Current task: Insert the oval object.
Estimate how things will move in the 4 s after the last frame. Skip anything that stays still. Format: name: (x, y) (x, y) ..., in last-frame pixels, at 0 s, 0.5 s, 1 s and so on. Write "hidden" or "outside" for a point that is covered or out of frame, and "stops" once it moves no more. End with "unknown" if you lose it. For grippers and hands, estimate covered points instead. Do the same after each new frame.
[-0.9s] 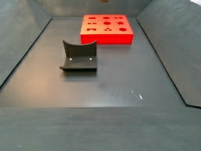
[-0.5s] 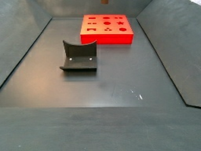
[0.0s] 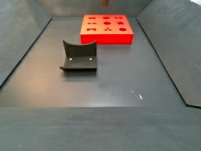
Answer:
brown oval peg: (105, 3) (107, 5) (107, 7) (106, 8) stops

